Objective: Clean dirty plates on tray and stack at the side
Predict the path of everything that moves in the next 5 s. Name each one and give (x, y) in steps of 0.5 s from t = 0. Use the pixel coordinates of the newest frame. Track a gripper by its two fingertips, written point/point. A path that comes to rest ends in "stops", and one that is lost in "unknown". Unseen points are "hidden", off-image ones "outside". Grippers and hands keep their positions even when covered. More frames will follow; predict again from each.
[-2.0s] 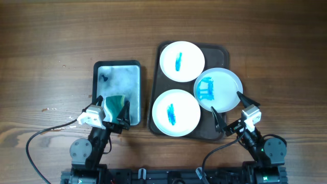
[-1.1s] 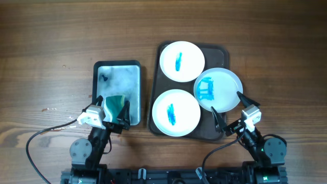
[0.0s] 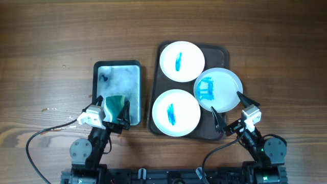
white plate with thick blue streak: (176, 113) (176, 113) (176, 113) (176, 113) (176, 113) (176, 113) (176, 113) (176, 112) (177, 109) (177, 105) (177, 105)
robot's left gripper: (102, 96)/(127, 101) (104, 96)/(128, 102) (102, 92)/(127, 99) (112, 73)/(135, 75) (117, 77)/(138, 74) (111, 100)/(132, 91) (110, 100)/(131, 90) (109, 99)/(131, 89) (116, 108)/(130, 98) (120, 110)/(120, 109) (109, 97)/(120, 91)
robot's right gripper: (212, 107)/(236, 93) (212, 107)/(236, 92) (215, 106)/(240, 86) (214, 73)/(236, 64) (208, 81)/(228, 83) (202, 92)/(218, 95) (193, 116)/(203, 116) (199, 108)/(199, 108) (200, 105)/(200, 105) stops

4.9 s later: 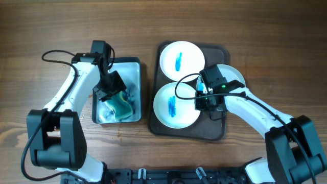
green and yellow sponge: (119, 105) (119, 104) (119, 105) (119, 105) (121, 97) (123, 95) (123, 96) (123, 96) (123, 97) (123, 99) (141, 90)
robot's left gripper: (111, 97)/(123, 91) (114, 95)/(114, 95) (109, 93)/(120, 87) (115, 98)/(115, 98) (113, 87)/(117, 85) (113, 92)/(127, 88) (122, 101)/(129, 96) (115, 103)/(126, 93) (122, 95)/(124, 94) (121, 98)/(121, 98) (148, 87)/(148, 87)
robot's right gripper: (200, 105)/(200, 105) (200, 105)/(200, 105) (200, 105)/(201, 105) (197, 105)/(200, 106) (192, 102)/(197, 103) (198, 102)/(204, 102) (198, 102)/(204, 102) (198, 102)/(205, 102) (198, 101)/(205, 102) stops

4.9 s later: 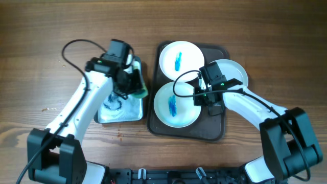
white plate with thick blue streak: (177, 104) (177, 101) (176, 99) (178, 94) (178, 94) (178, 94) (178, 94) (178, 94) (179, 94) (181, 91) (183, 90)
white plate with thin blue streak: (182, 61) (183, 58) (183, 56) (185, 50) (185, 50) (185, 50) (185, 50) (185, 50) (185, 50) (186, 48) (186, 46)
pale plate with wide blue smear: (224, 82) (224, 82) (224, 82) (225, 81) (225, 81) (225, 81) (225, 81) (225, 81) (226, 81) (228, 80) (231, 78)
green and yellow sponge: (136, 88) (157, 97) (166, 100) (170, 89) (170, 88) (169, 87) (169, 86) (190, 88) (175, 93) (176, 88) (183, 84)
robot's left gripper: (140, 88)/(140, 88) (171, 93)/(172, 93) (164, 103)/(164, 103) (174, 91)/(174, 91) (191, 95)/(191, 95) (165, 87)/(165, 87) (176, 87)/(176, 87) (189, 95)/(189, 95) (164, 99)/(164, 99) (179, 84)/(179, 84) (188, 87)/(188, 87)
robot's right gripper: (198, 100)/(198, 100) (198, 100)/(199, 100) (198, 101)/(199, 101) (201, 100)/(201, 100) (201, 100)/(201, 101) (201, 101)/(201, 101) (201, 101)/(201, 101) (201, 101)/(202, 101) (201, 101)/(202, 101) (203, 100)/(204, 100) (205, 100)/(205, 100)

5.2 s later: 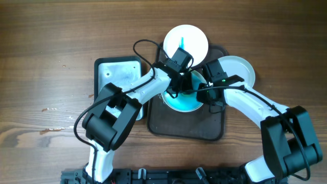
white plate with thick blue streak: (183, 90) (183, 90) (183, 90) (183, 90) (183, 90) (183, 90) (182, 91) (167, 87) (143, 80) (126, 63) (121, 60)
green and yellow sponge: (184, 85) (179, 88) (174, 90) (170, 93) (137, 87) (123, 98) (119, 100) (118, 98) (117, 97) (117, 97) hidden
robot's left gripper: (190, 89)/(190, 89) (194, 93)/(194, 93) (177, 101)/(177, 101) (165, 96)/(165, 96) (135, 87)/(135, 87) (117, 100)/(124, 97) (102, 92)/(124, 81) (94, 93)/(115, 80) (91, 94)/(112, 79) (74, 99)/(91, 79) (73, 99)/(91, 79)
robot's right gripper: (205, 99)/(205, 100) (205, 99)/(205, 100) (205, 99)/(205, 99) (205, 99)/(205, 99) (205, 99)/(205, 99) (204, 99)/(205, 99) (206, 93)/(206, 93) (194, 84)/(194, 84) (166, 77)/(166, 77) (149, 55)/(149, 55) (139, 57)/(139, 56)

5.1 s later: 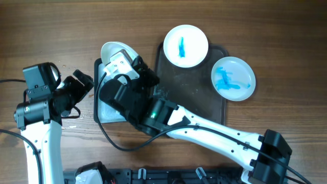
white plate with thick blue streak: (122, 62) (125, 62) (125, 64) (121, 69) (120, 68) (120, 68) (119, 68) (143, 55) (195, 59) (251, 65) (285, 79)
robot's right gripper: (139, 57)/(139, 57) (137, 53)/(137, 53) (127, 54)/(127, 54) (123, 56)/(123, 56) (123, 56)/(123, 56) (123, 56)/(123, 56) (123, 55)/(123, 55) (151, 44)/(151, 44) (189, 36)/(189, 36) (280, 62)/(280, 62) (305, 102)/(305, 102)

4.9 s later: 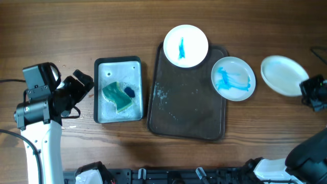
white plate with thick blue streak: (285, 76) (286, 88) (287, 93) stops
pale plate with wide blue smear: (234, 79) (234, 79) (234, 79) (234, 79) (232, 78) (230, 76) (222, 78) (195, 90) (189, 95) stops
robot's left gripper: (73, 99)/(91, 79) (73, 99)/(91, 79) (73, 99)/(91, 79) (73, 99)/(91, 79) (73, 99)/(91, 79) (73, 99)/(91, 79) (73, 99)/(91, 79) (73, 99)/(91, 79) (73, 99)/(91, 79) (76, 96)/(93, 76) (95, 97)/(115, 83)
robot's right gripper: (304, 94)/(304, 94) (301, 99)/(306, 109) (261, 73)/(273, 80) (249, 68)/(264, 70) (248, 70)/(260, 69) (249, 75)/(249, 75) (248, 79)/(248, 80) (217, 96)/(217, 96) (206, 99)/(217, 105) (204, 91)/(215, 90) (210, 90)/(214, 90)

